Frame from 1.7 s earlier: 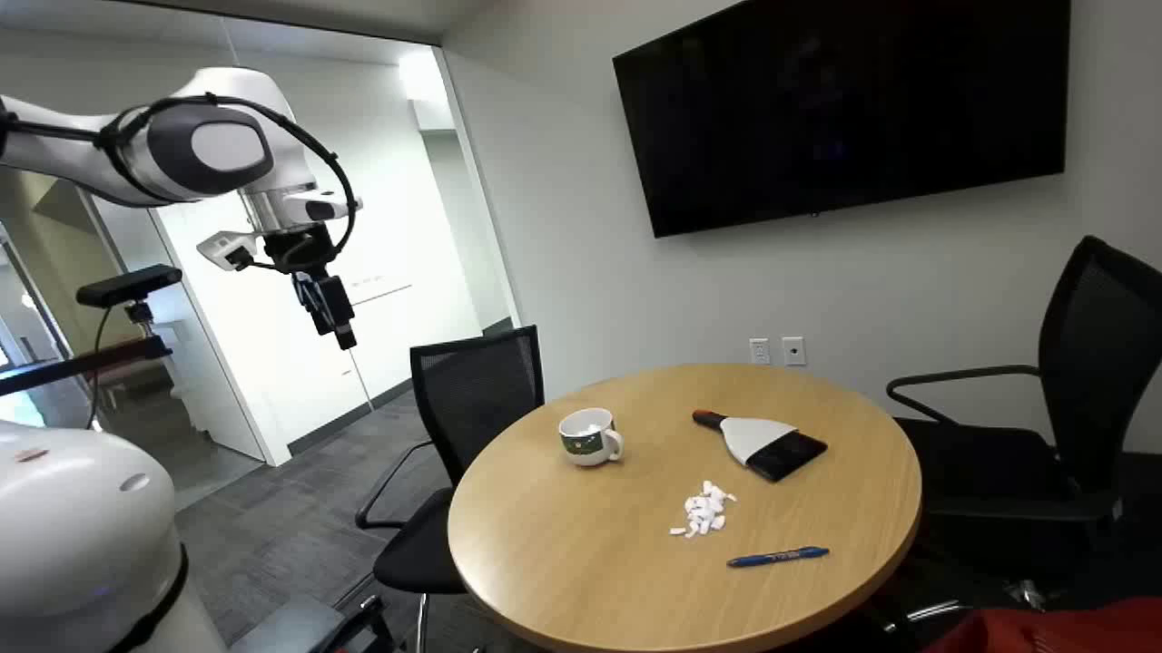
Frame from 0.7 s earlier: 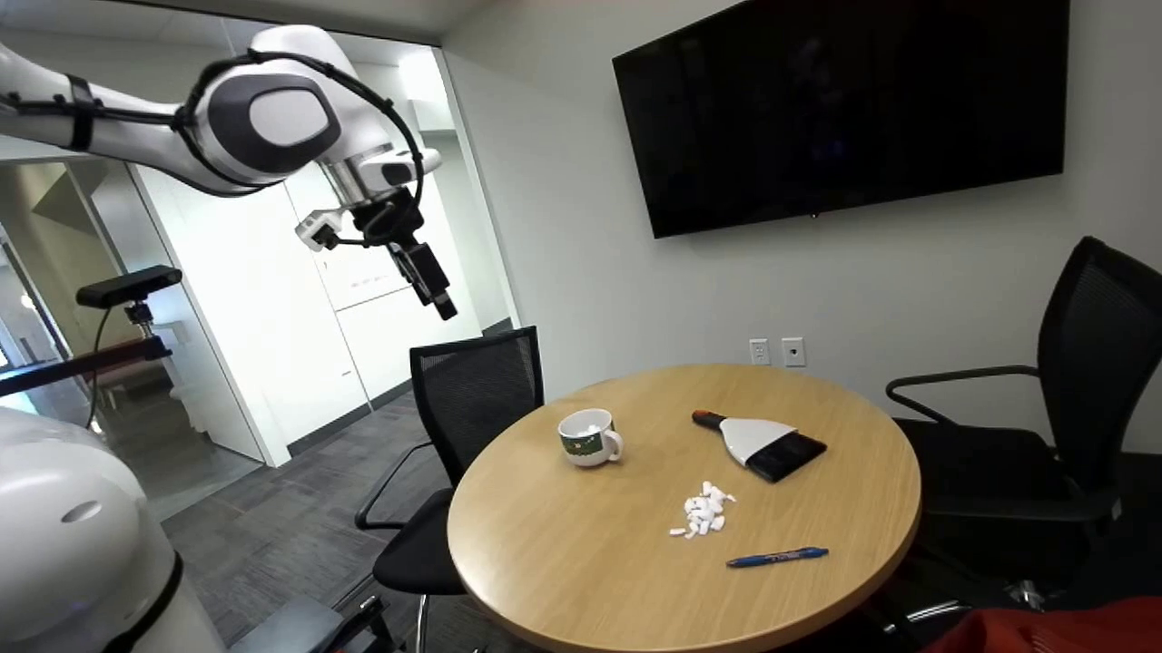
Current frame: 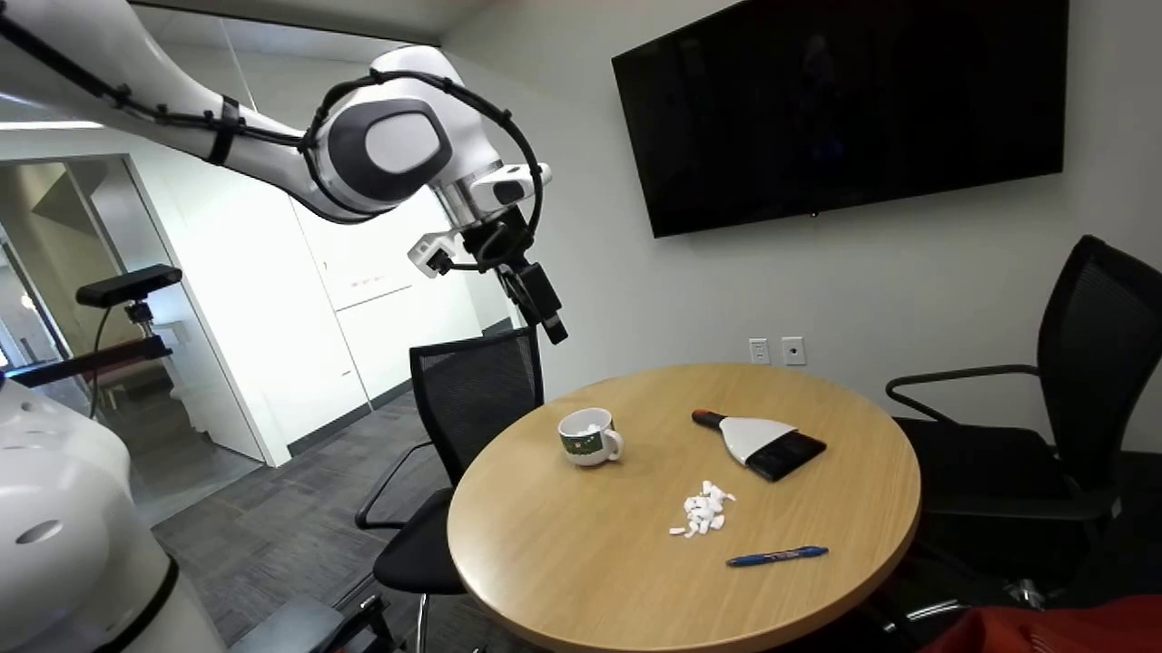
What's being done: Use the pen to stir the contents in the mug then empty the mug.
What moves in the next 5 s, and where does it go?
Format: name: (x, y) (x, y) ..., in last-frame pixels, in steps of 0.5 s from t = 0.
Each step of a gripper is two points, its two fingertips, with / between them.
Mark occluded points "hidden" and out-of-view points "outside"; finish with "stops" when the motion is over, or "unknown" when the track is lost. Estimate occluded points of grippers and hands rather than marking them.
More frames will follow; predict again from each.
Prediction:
gripper: (562, 338)/(538, 324) (574, 345)/(552, 329) (688, 414)/(663, 387) (745, 457)/(720, 424) (752, 459)/(727, 425) (784, 519)/(763, 475) (811, 544)/(787, 501) (820, 556)/(795, 513) (818, 558)/(794, 517) (817, 561)/(793, 519) (810, 567)/(790, 530)

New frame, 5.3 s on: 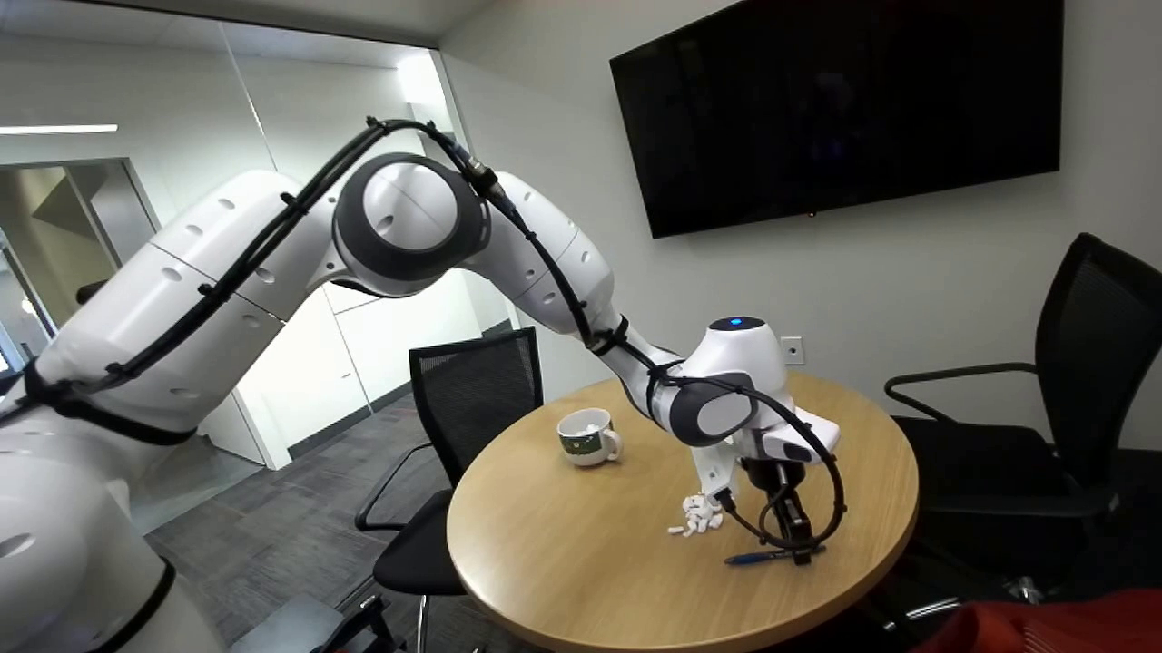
blue pen: (777, 557) (770, 548) (725, 488) (687, 449) (689, 445) (704, 385) (659, 340) (635, 329) (607, 334) (575, 351) (584, 377)
gripper: (806, 561)/(792, 537) (800, 550)/(796, 542) (763, 492)/(759, 485) (704, 441)/(700, 436) (706, 444)/(702, 439) (735, 371)/(729, 368) (663, 309)/(658, 308) (666, 314)/(661, 313) (600, 315)/(595, 314) (578, 334)/(574, 333) (590, 358)/(586, 357)

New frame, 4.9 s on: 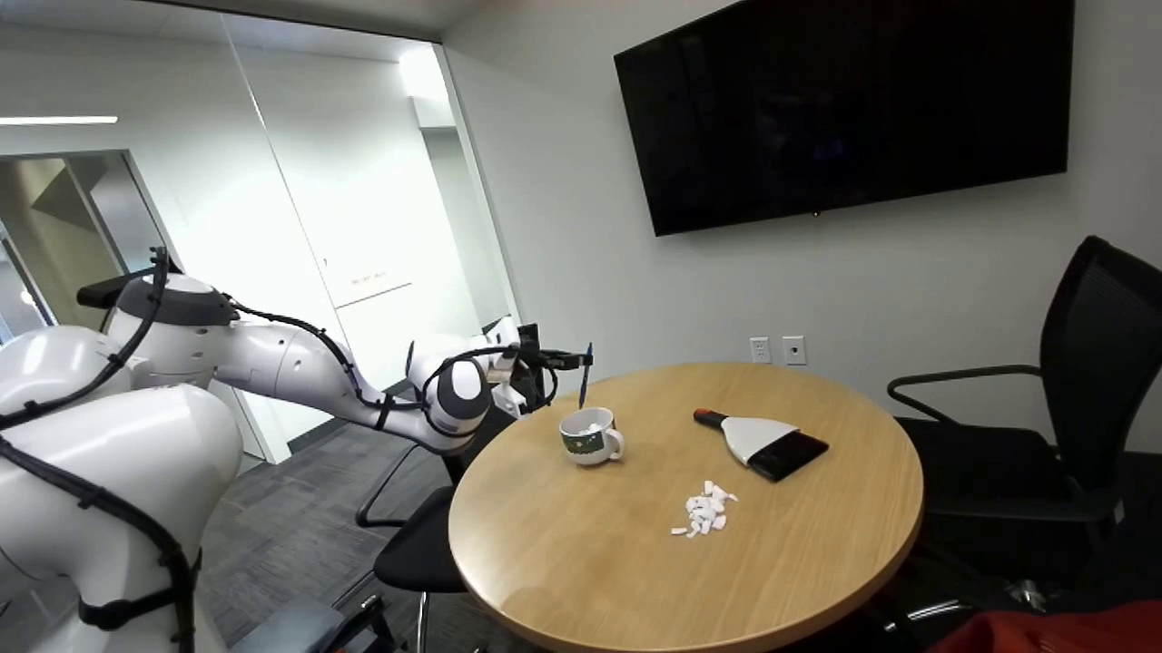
blue pen: (585, 375) (583, 381) (581, 389) (584, 402) (586, 414) (589, 404) (590, 396) (584, 404) (578, 412) (582, 399) (575, 379)
gripper: (589, 357)/(586, 356) (588, 361)/(584, 361) (583, 370)/(579, 370) (589, 381)/(585, 381) (589, 395)/(586, 395) (591, 391)/(587, 390) (600, 376)/(596, 375) (598, 392)/(594, 392) (583, 397)/(579, 397) (584, 379)/(580, 379) (589, 372)/(586, 372)

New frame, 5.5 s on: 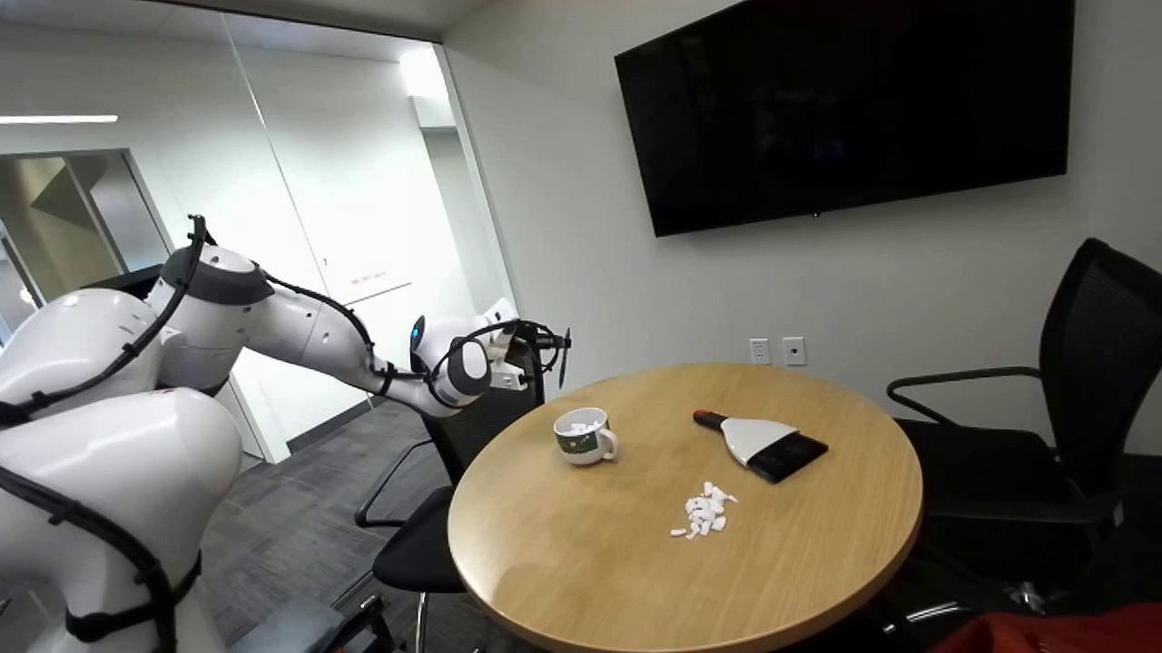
blue pen: (565, 357) (529, 382) (512, 432) (511, 456) (516, 460) stops
gripper: (569, 341)/(565, 341) (533, 359)/(528, 359) (519, 420)/(513, 421) (518, 439)/(512, 441) (516, 446)/(510, 447) (524, 445)/(502, 450) (525, 417)/(493, 427) (544, 380)/(512, 389) (588, 372)/(555, 379) (588, 375)/(553, 381) (607, 377)/(571, 388)

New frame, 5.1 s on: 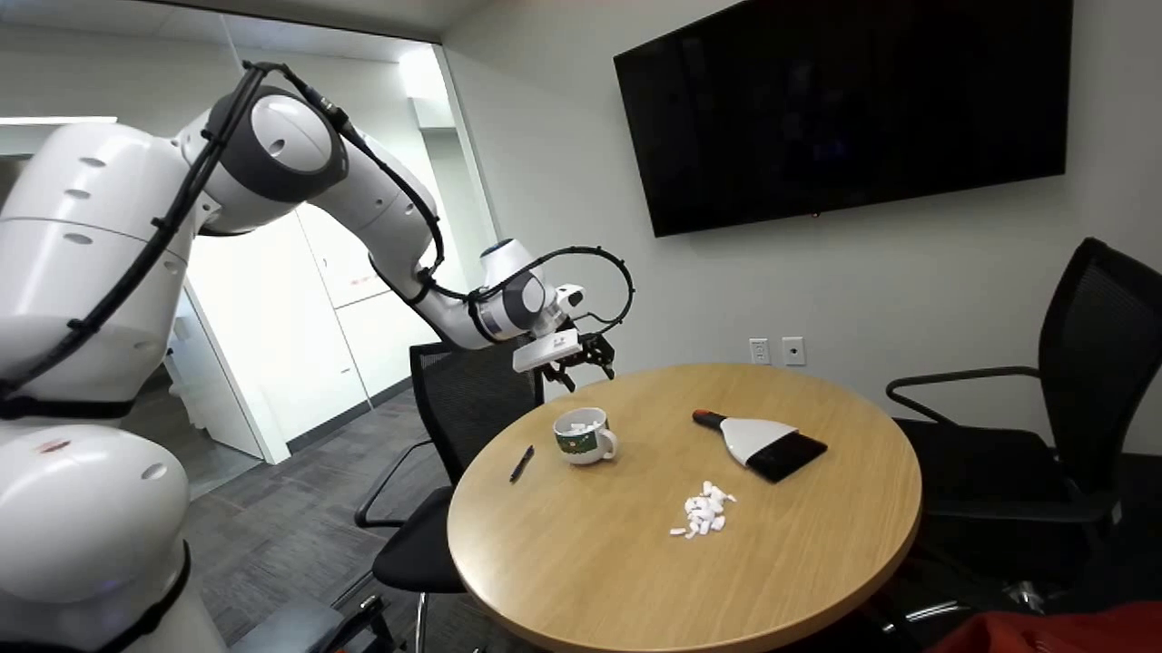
gripper: (611, 375)/(575, 388) (623, 373)/(586, 386) (631, 387)/(593, 399) (631, 394)/(593, 406) (631, 398)/(594, 411) (631, 409)/(594, 421) (634, 412)/(597, 425) (638, 417)/(601, 428) (633, 427)/(610, 434) (618, 430)/(613, 432) (618, 427)/(613, 429)

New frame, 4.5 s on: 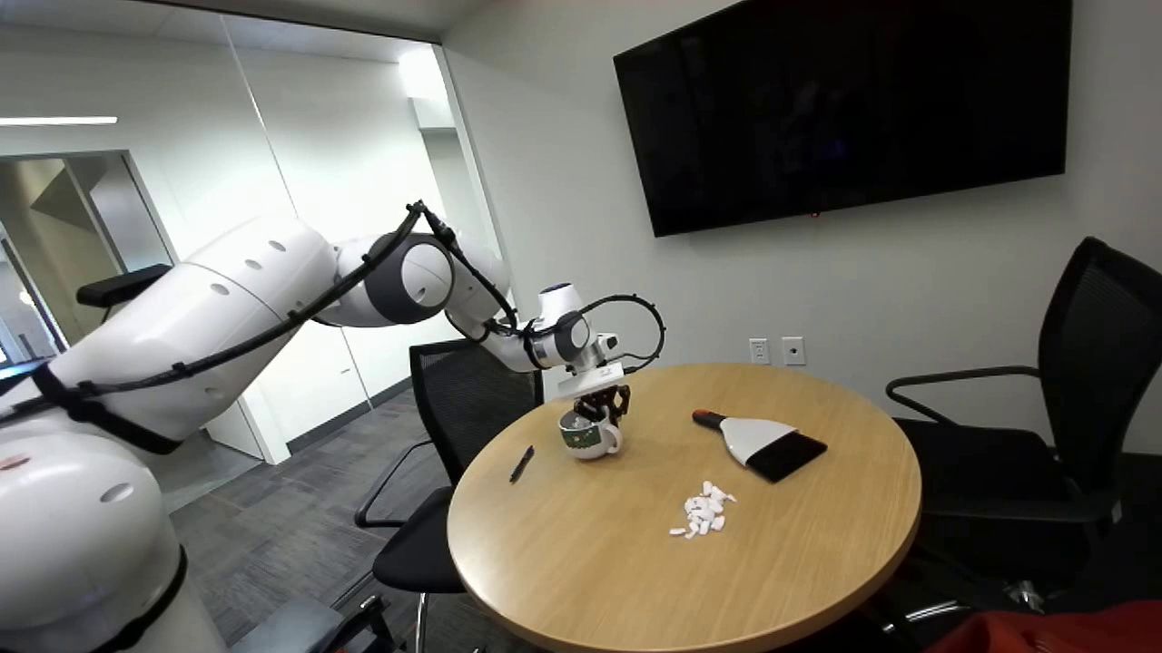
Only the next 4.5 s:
gripper: (618, 430)/(613, 431) (618, 426)/(614, 428) (626, 412)/(622, 414) (628, 415)/(624, 417) (635, 418)/(631, 420) (639, 421)/(634, 422) (646, 422)/(621, 427) (655, 414)/(618, 421) (652, 420)/(627, 424) (641, 425)/(636, 426)

